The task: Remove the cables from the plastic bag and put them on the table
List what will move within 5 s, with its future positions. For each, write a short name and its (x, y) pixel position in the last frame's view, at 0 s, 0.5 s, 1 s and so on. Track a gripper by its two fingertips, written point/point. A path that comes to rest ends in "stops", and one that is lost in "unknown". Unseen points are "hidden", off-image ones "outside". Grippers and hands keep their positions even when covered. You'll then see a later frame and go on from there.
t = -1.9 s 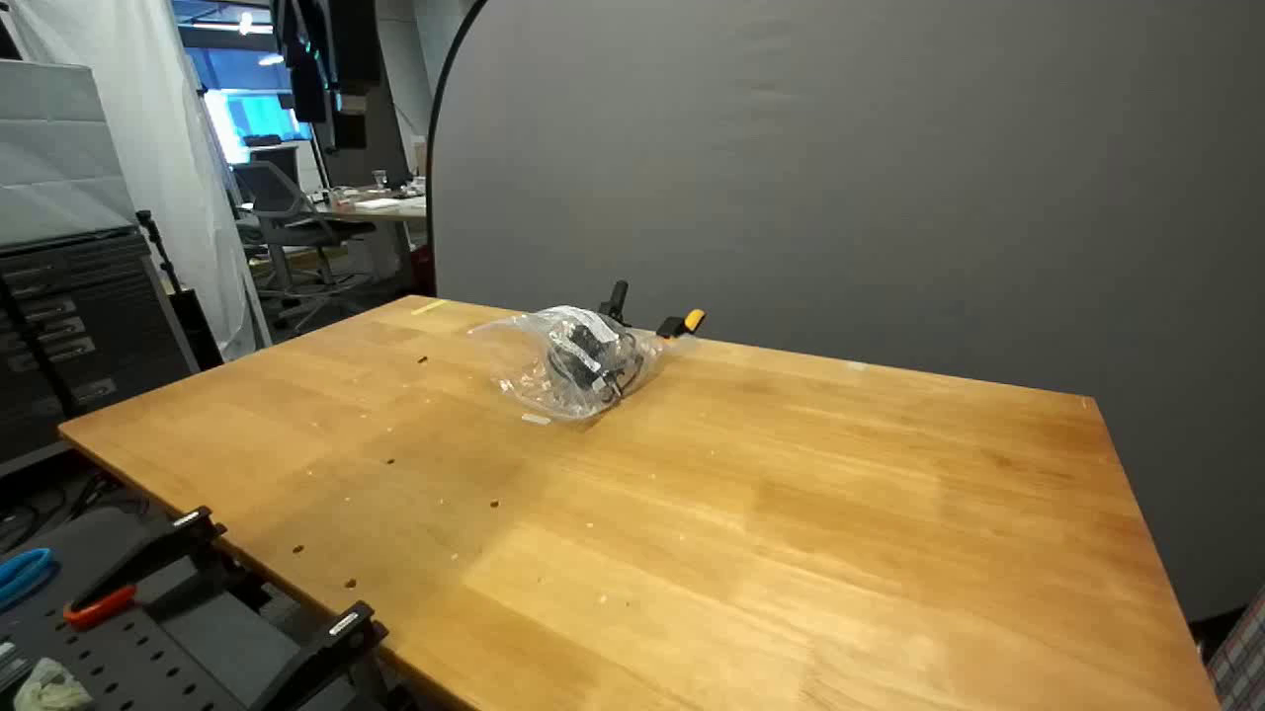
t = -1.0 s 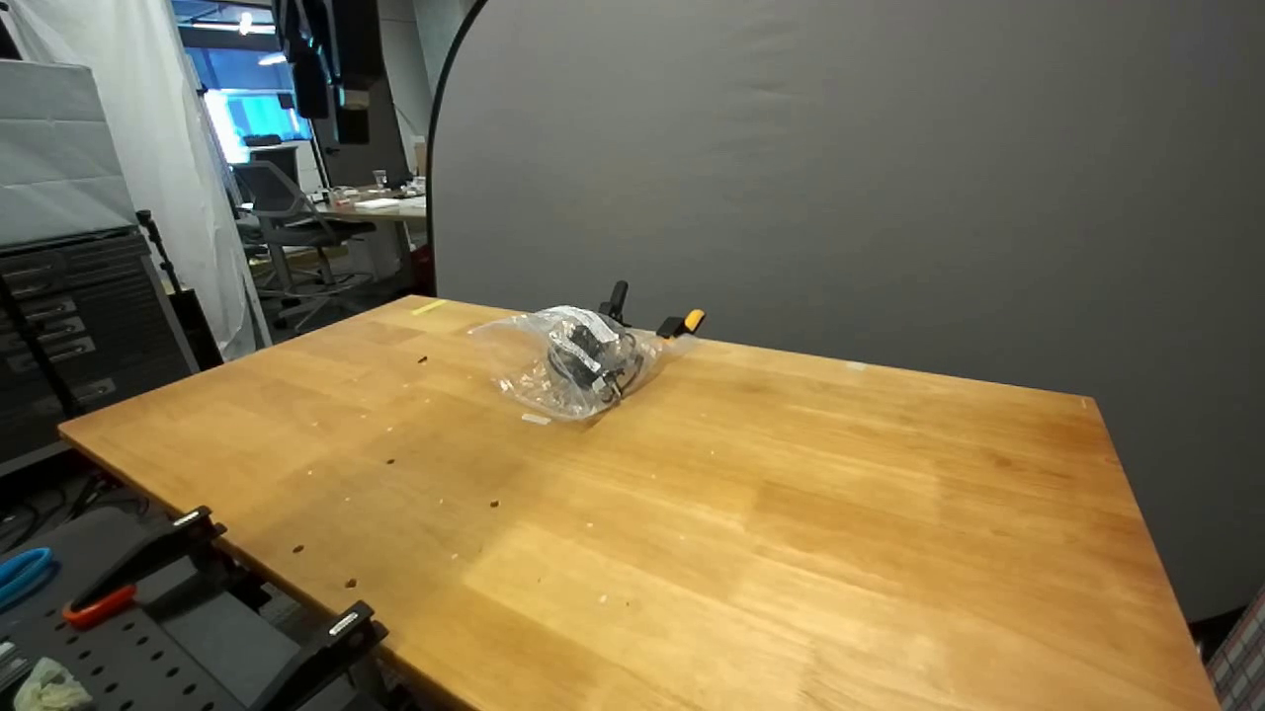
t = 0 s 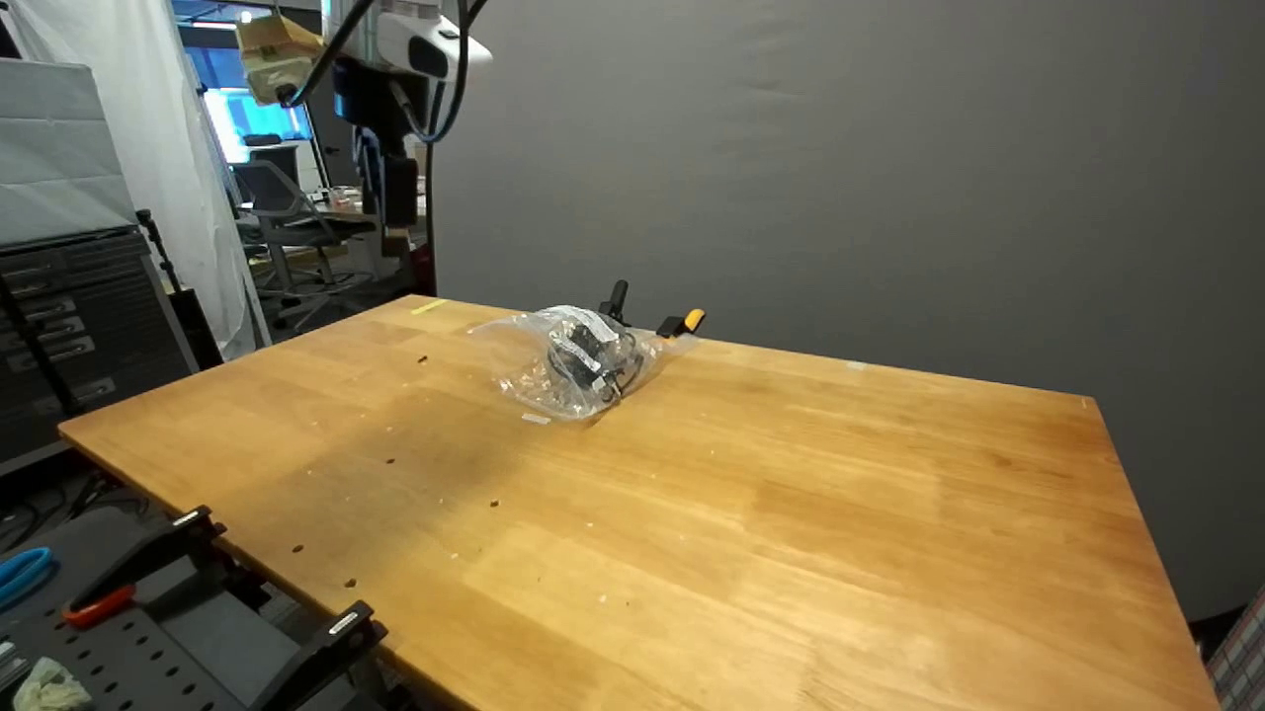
black cable bundle: (595, 361) (595, 361) (595, 361) (595, 361) (595, 361) (595, 361) (595, 361) (594, 361) (592, 360) (571, 365) (512, 385)
gripper: (395, 256)/(375, 217) (384, 323)/(377, 285) (409, 377)/(410, 338) (458, 414)/(465, 372) (502, 404)/(514, 360) (521, 391)/(533, 345) (542, 386)/(551, 341) (566, 382)/(570, 358) (574, 374)/(575, 370) (532, 384)/(533, 379) (481, 391)/(483, 388)

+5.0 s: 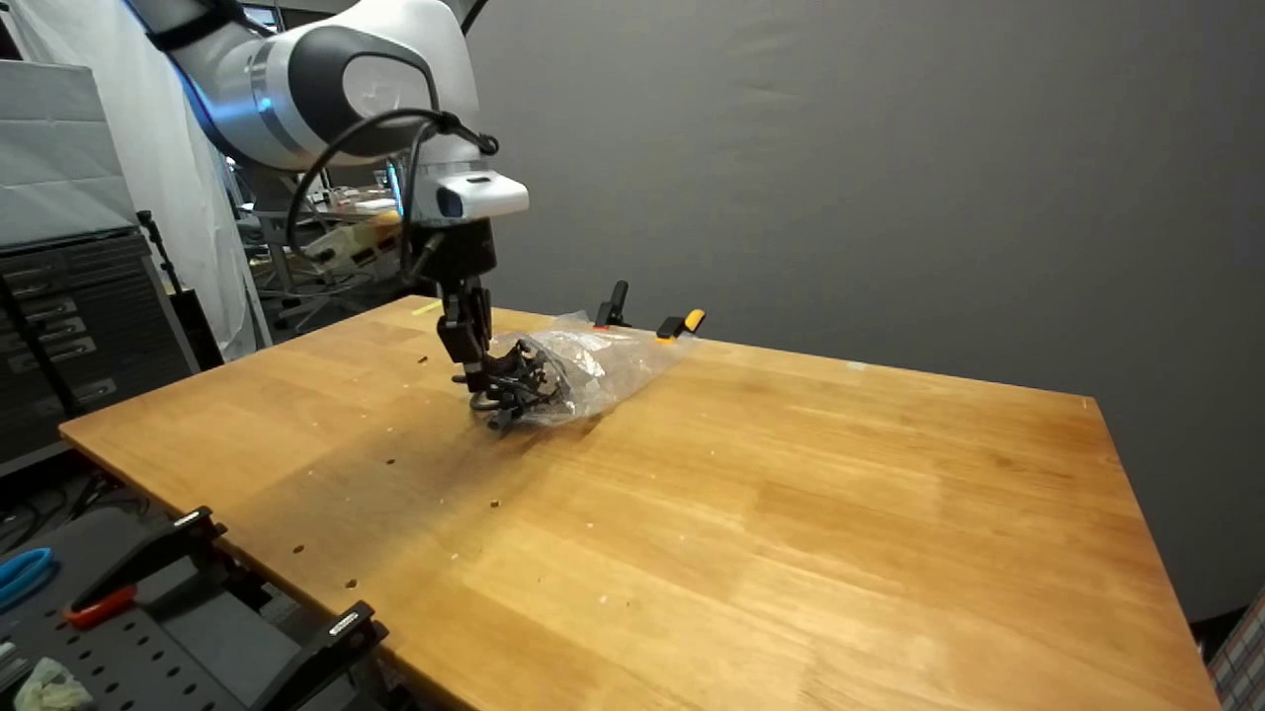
black cable bundle: (512, 385) (434, 417) (405, 388) (372, 343) (364, 317) (341, 314) (377, 339) (403, 366) (419, 391) (436, 416) (439, 421)
gripper: (481, 391)/(483, 388) (427, 358)/(430, 356) (403, 289)/(405, 287) (358, 224)/(358, 222) (351, 201)/(349, 198) (350, 205)/(347, 201) (407, 259)/(404, 255) (435, 305)/(433, 301) (446, 357)/(445, 352) (551, 448)/(546, 411) (552, 394)/(544, 343)

